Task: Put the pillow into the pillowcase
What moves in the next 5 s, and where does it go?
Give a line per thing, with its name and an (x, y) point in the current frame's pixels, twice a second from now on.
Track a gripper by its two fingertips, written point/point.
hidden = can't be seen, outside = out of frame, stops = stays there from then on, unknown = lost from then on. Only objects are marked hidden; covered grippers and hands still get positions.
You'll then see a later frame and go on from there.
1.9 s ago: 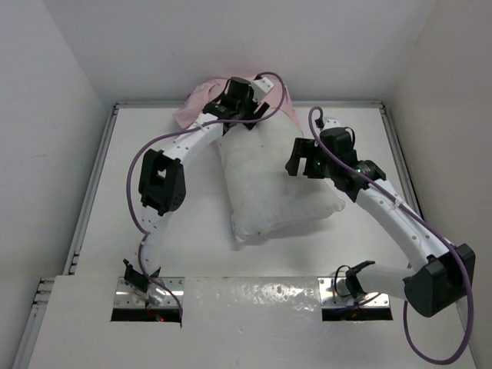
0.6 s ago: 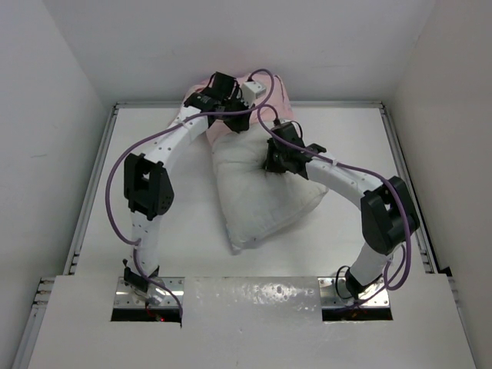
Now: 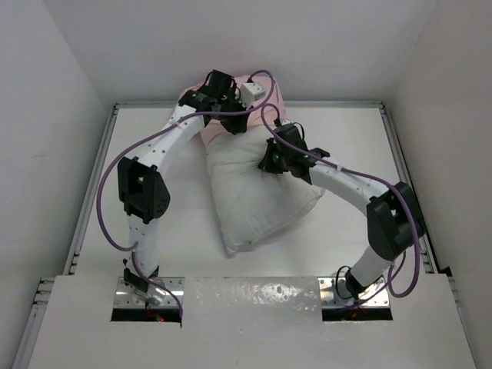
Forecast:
white pillow: (256, 177) (256, 177) (260, 173) (261, 176) (248, 193) (251, 200) (251, 200) (254, 199) (248, 196) stops
pink and purple pillowcase: (234, 106) (232, 108) (215, 119) (199, 131) (212, 127) (211, 127) (211, 127) (209, 125) (213, 125) (220, 125) (225, 123)
robot's left gripper: (247, 130)/(248, 132) (247, 131)/(248, 132) (261, 135)/(261, 137) (254, 128)/(255, 130) (251, 142)/(252, 144) (245, 135)/(256, 153) (252, 118)/(266, 138) (256, 129)/(258, 132) (264, 125)/(265, 126) (257, 124)/(258, 126) (257, 126)/(258, 127)
robot's right gripper: (260, 166)/(261, 166) (261, 165)/(262, 165) (273, 141)/(274, 142) (273, 146)/(274, 146) (264, 181)/(265, 181) (258, 180)/(284, 182) (275, 143)/(301, 144) (266, 159)/(282, 162) (259, 155)/(260, 155) (262, 156)/(262, 156) (263, 160)/(264, 160)

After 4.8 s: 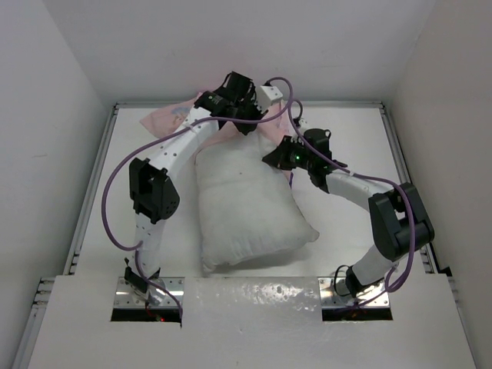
white pillow: (245, 198) (242, 191) (261, 192) (267, 192) (268, 192) (265, 185) (260, 174) (256, 163) (273, 148) (262, 164) (261, 166)
pink and purple pillowcase: (221, 126) (231, 119) (250, 123) (249, 124) (248, 125) (242, 122) (234, 118) (227, 114) (214, 122) (208, 128) (197, 142)
robot's left gripper: (254, 126)/(256, 129) (267, 132)/(268, 133) (262, 152)/(263, 154) (264, 136)/(269, 149) (225, 102)/(241, 124) (181, 132)/(194, 138) (204, 157)/(220, 163) (218, 159)/(219, 160) (237, 133)/(238, 134) (237, 118)/(238, 120) (235, 141)/(235, 146)
robot's right gripper: (263, 159)/(264, 159) (255, 149)/(256, 149) (285, 150)/(285, 150) (293, 141)/(316, 152) (291, 133)/(318, 137) (234, 145)/(261, 138) (232, 170)/(257, 162) (245, 154)/(246, 154) (261, 97)/(261, 97) (247, 117)/(247, 118) (244, 108)/(245, 108)

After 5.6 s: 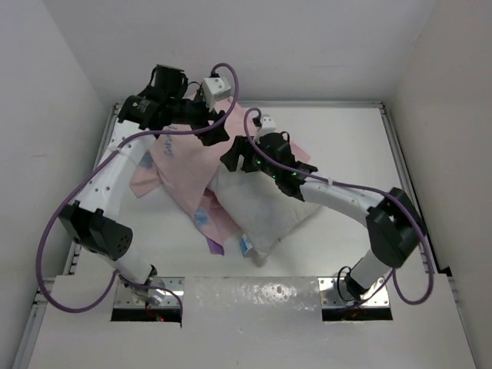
white pillow: (258, 191) (264, 185) (265, 182) (258, 183) (258, 188) (262, 187) (265, 184) (261, 185) (220, 180) stops
pink and purple pillowcase: (201, 169) (197, 166) (196, 165) (202, 159) (222, 151) (235, 143) (236, 138) (236, 137) (232, 137) stops
robot's left gripper: (221, 120)/(230, 138) (243, 132)/(252, 142) (244, 126)/(245, 127) (259, 124)/(260, 125) (274, 149)/(274, 150) (269, 127)/(274, 153) (184, 108)/(208, 128) (166, 171)/(188, 187) (167, 176)/(186, 189) (148, 157)/(163, 165) (157, 176)/(175, 185)
robot's right gripper: (222, 157)/(241, 155) (268, 159)/(293, 155) (267, 150)/(290, 148) (252, 161)/(253, 161) (270, 141)/(271, 141) (276, 150)/(296, 157) (283, 172)/(310, 168) (281, 184)/(282, 184) (236, 173)/(251, 167) (273, 186)/(291, 182) (271, 191)/(290, 189)

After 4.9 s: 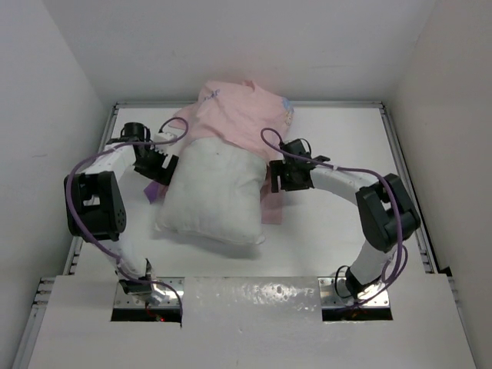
white pillow: (220, 180) (220, 180) (226, 158) (235, 74) (249, 57) (254, 50) (257, 45) (252, 52) (241, 86) (229, 94) (223, 73)
pink and purple pillowcase: (232, 137) (232, 137) (227, 134) (212, 132) (215, 156) (217, 143) (219, 130) (223, 130) (248, 138) (225, 128) (220, 110)
robot's left gripper: (154, 175)/(173, 184) (172, 182)/(174, 183) (168, 147)/(170, 148) (150, 44)/(151, 46) (147, 16)/(149, 17) (154, 17)/(156, 19) (153, 45)/(155, 47) outside/(131, 0) (138, 23)/(141, 24) (133, 25)/(136, 27) (136, 44)/(138, 46)
robot's right gripper: (273, 190)/(292, 188) (271, 193)/(274, 193) (272, 169)/(272, 169) (283, 87)/(283, 87) (309, 86)/(310, 86) (317, 54)/(318, 54) (306, 79)/(306, 79) (327, 34)/(328, 34) (341, 71)/(342, 71) (329, 67)/(329, 67) (344, 75)/(345, 75)

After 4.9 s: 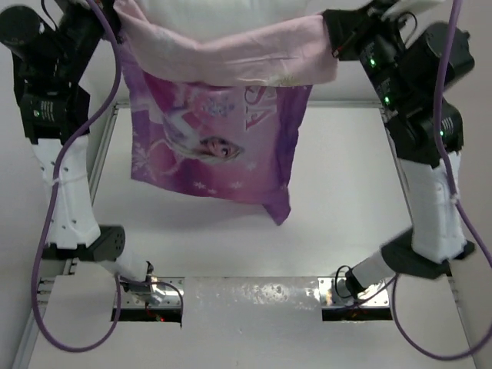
white pillow: (221, 65) (229, 98) (231, 114) (228, 114) (233, 99) (244, 69) (255, 99) (265, 172) stops
pink and purple pillowcase: (219, 108) (222, 120) (223, 126) (222, 124) (230, 112) (244, 84) (255, 110) (264, 176) stops
robot's left gripper: outside (123, 6)/(126, 8) outside (111, 3)/(114, 4) outside outside (157, 26)/(165, 32) (150, 108)/(160, 116) (233, 171)/(238, 197) (245, 182)/(249, 209) (249, 194)/(250, 196)
robot's right gripper: (329, 13)/(330, 13) (351, 27)/(352, 28) (359, 52)/(360, 52) (338, 49)/(339, 49) (332, 19)/(333, 19) outside (348, 58)/(357, 58) (293, 177)/(313, 169) (291, 207)/(313, 204) (290, 218)/(306, 218) (293, 215)/(295, 215)

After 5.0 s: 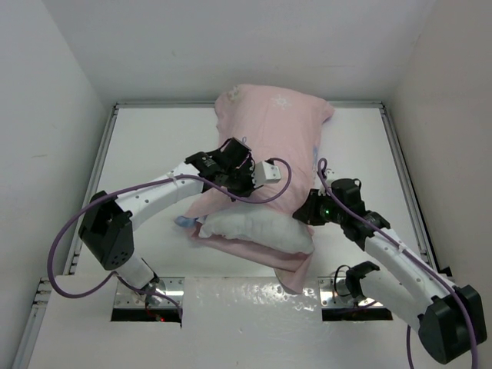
white pillow: (265, 172) (265, 172) (265, 172) (265, 172) (262, 167) (226, 161) (199, 161) (193, 155) (193, 151) (194, 148) (198, 154)
pink and purple pillowcase: (264, 176) (264, 176) (264, 176) (264, 176) (261, 170) (226, 164) (199, 165) (191, 158) (189, 158) (187, 160) (189, 162)
robot's left gripper: (249, 194)/(250, 196) (249, 194)/(250, 196) (249, 195)/(249, 197) (248, 195)/(249, 197) (246, 192)/(247, 194) (235, 181)/(237, 188) (245, 168)/(258, 194) (231, 152)/(246, 171) (222, 134)/(224, 136) (222, 134)/(224, 137) (231, 136)/(232, 138)
robot's right gripper: (293, 215)/(295, 215) (293, 215)/(295, 215) (294, 216)/(295, 216) (295, 216)/(296, 216) (295, 203)/(296, 203) (270, 154)/(271, 154) (284, 138)/(308, 142) (299, 181)/(324, 187) (283, 183)/(285, 183) (247, 163)/(263, 170) (255, 167)/(260, 170)

